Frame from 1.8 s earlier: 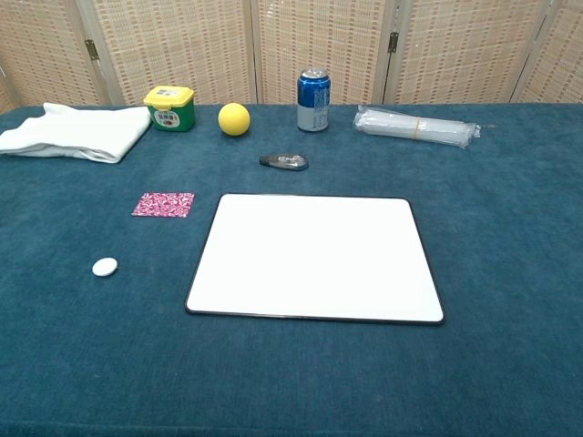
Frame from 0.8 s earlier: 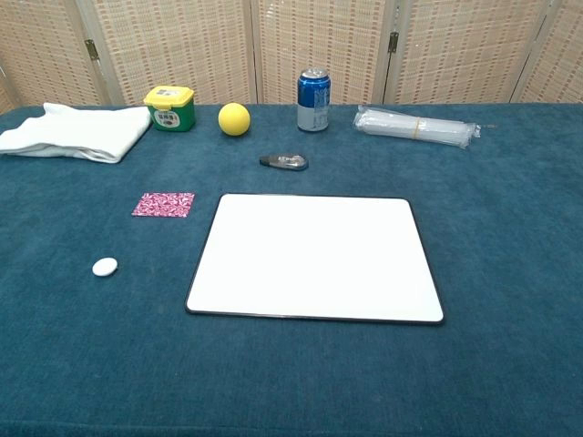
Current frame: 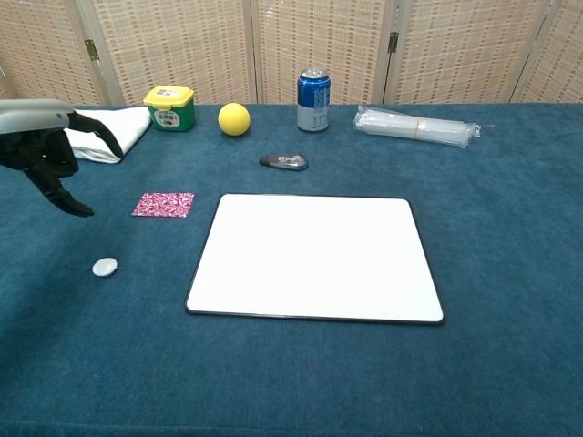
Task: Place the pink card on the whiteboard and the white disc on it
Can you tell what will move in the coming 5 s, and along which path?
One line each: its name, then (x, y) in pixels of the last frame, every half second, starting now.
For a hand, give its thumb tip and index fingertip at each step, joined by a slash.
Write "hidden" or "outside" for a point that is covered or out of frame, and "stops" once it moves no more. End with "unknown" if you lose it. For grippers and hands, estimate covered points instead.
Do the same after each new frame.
pink patterned card: (164, 205) (164, 205) (164, 205) (164, 205) (164, 205) (164, 205) (164, 205) (165, 205) (187, 205) (245, 223) (303, 244)
five-fingered robot hand: (92, 213)/(121, 157) (126, 212)/(143, 164) (155, 212)/(165, 171) (164, 215)/(177, 175) (162, 218)/(174, 184) (162, 221)/(171, 189) (161, 218)/(169, 192) (162, 218)/(170, 191) (183, 219)/(191, 191) (243, 238)/(249, 206) (301, 256)/(306, 219)

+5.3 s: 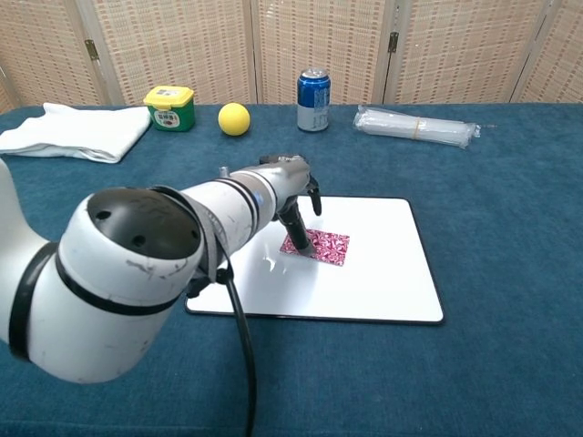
white disc: hidden (105, 267) (105, 267) (105, 267) (105, 267) (105, 267) (106, 267) (114, 264) (147, 238) (219, 210) (289, 218)
five-fingered robot hand: (312, 251)/(318, 214) (273, 237)/(281, 198) (136, 257)/(146, 220) (101, 266)/(112, 238) (104, 275)/(115, 249) (103, 277)/(112, 254) (107, 278)/(113, 258) (118, 276)/(121, 255) (152, 250)/(154, 229) (224, 222)/(225, 200) (294, 229)/(294, 208)

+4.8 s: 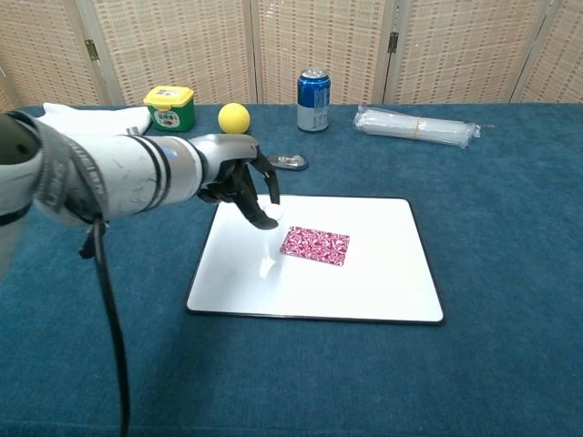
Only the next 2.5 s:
white disc: (271, 213) (317, 226) (324, 235) (323, 241) stops
five-fingered robot hand: (275, 224)/(276, 203) (322, 237)/(321, 216) (329, 245)/(328, 225) (304, 231)/(314, 200) (289, 223)/(305, 186) outside

